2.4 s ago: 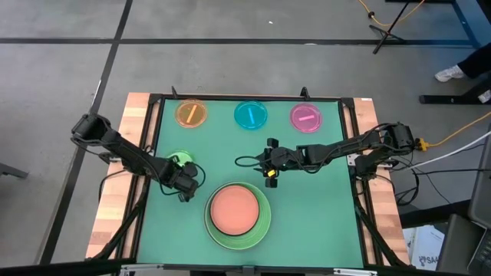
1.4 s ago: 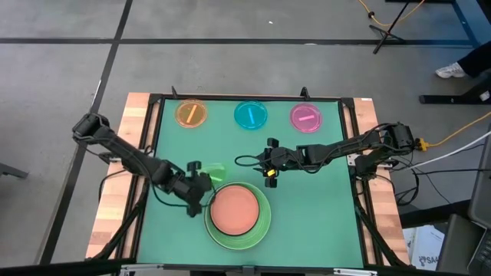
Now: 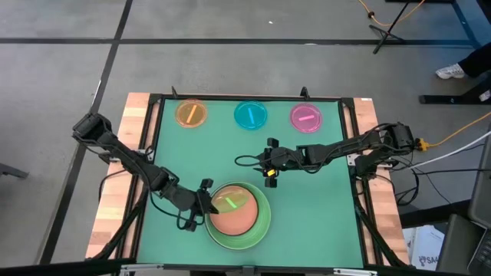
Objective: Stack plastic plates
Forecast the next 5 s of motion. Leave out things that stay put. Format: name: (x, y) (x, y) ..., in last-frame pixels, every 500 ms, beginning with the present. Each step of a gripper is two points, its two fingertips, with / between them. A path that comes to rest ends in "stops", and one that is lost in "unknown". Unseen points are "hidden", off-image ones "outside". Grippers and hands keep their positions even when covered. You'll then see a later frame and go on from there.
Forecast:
robot's left gripper: (218, 213)/(218, 213) (219, 210)/(218, 214) (220, 208)/(218, 213) (223, 193)/(222, 199) (215, 180)/(214, 185) stops
robot's right gripper: (254, 168)/(255, 158) (254, 168)/(255, 158) (254, 168)/(255, 158) (256, 162)/(258, 153) (271, 141)/(274, 133) (279, 131)/(283, 124) (281, 131)/(285, 124) (280, 130)/(284, 123) (285, 124)/(289, 117) (290, 124)/(295, 119) (292, 122)/(293, 121)

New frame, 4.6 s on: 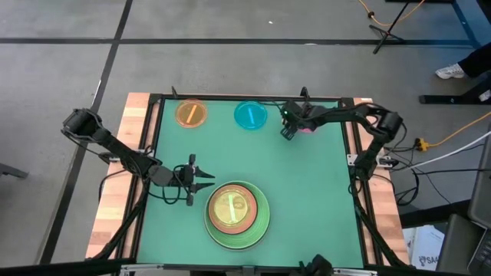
small translucent pink plate: (305, 117) (305, 116) (293, 121) (282, 127) (268, 136) (248, 161) (239, 190) (234, 202) (232, 204) stops
robot's right gripper: (291, 124)/(296, 119) (293, 122)/(293, 122) (284, 128)/(284, 128) (276, 139)/(276, 139) (266, 151)/(266, 151) (254, 177)/(254, 177) (251, 204)/(251, 204) (248, 217)/(248, 217) (245, 217)/(245, 217) (245, 215)/(244, 214) (246, 207)/(243, 200)

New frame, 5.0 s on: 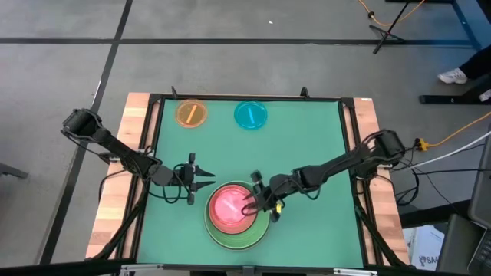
small translucent blue plate: (250, 115) (250, 115) (250, 115) (250, 115) (250, 115) (250, 114) (242, 127) (234, 139) (231, 164) (230, 192) (233, 201)
robot's right gripper: (246, 207)/(243, 200) (256, 160)/(256, 154) (256, 138)/(257, 132) (255, 132)/(256, 126) (250, 131)/(251, 126) (251, 128)/(251, 128) (248, 131)/(248, 131) (239, 149)/(239, 149) (238, 182)/(238, 182) (241, 208)/(241, 208) (245, 212)/(245, 212)

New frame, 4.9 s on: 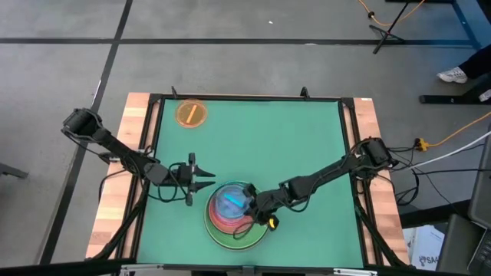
small translucent orange plate: (190, 113) (190, 113) (190, 113) (190, 113) (190, 113) (190, 113) (190, 113) (190, 113) (191, 112) (196, 113) (216, 129)
robot's left gripper: (215, 177)/(215, 182) (215, 178)/(215, 183) (217, 167)/(218, 175) (216, 146)/(219, 154) (201, 125)/(206, 132) (194, 121)/(199, 128) (197, 119)/(201, 126) (196, 119)/(199, 124) (198, 123)/(199, 123) (203, 125)/(203, 125) (216, 141)/(216, 141)
robot's right gripper: (244, 213)/(244, 213) (249, 221)/(246, 217) (261, 208)/(257, 201) (273, 184)/(272, 178) (273, 166)/(274, 161) (269, 161)/(270, 156) (267, 165)/(268, 159) stops

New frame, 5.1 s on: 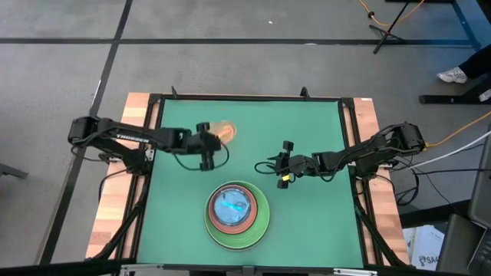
small translucent orange plate: (220, 133) (232, 175) (231, 199) (231, 204) stops
robot's left gripper: (218, 146)/(218, 146) (226, 188)/(226, 189) (219, 214)/(219, 214) (220, 216)/(220, 216) (220, 214)/(218, 220) (219, 212)/(217, 217) (224, 195)/(223, 201) (221, 171)/(221, 176) (214, 148)/(215, 153) (203, 149)/(203, 151) (197, 149)/(197, 149)
robot's right gripper: (267, 165)/(267, 160) (266, 171)/(266, 166) (266, 179)/(266, 174) (266, 179)/(266, 174) (266, 179)/(266, 174) (267, 181)/(267, 175) (265, 181)/(265, 175) (261, 169)/(262, 164) (271, 153)/(271, 148) (280, 152)/(280, 147) (296, 149)/(296, 149)

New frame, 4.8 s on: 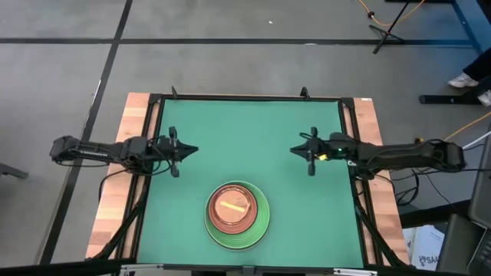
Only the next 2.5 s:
robot's right gripper: (289, 151)/(290, 150) (303, 149)/(303, 148) (308, 147)/(308, 146) stops

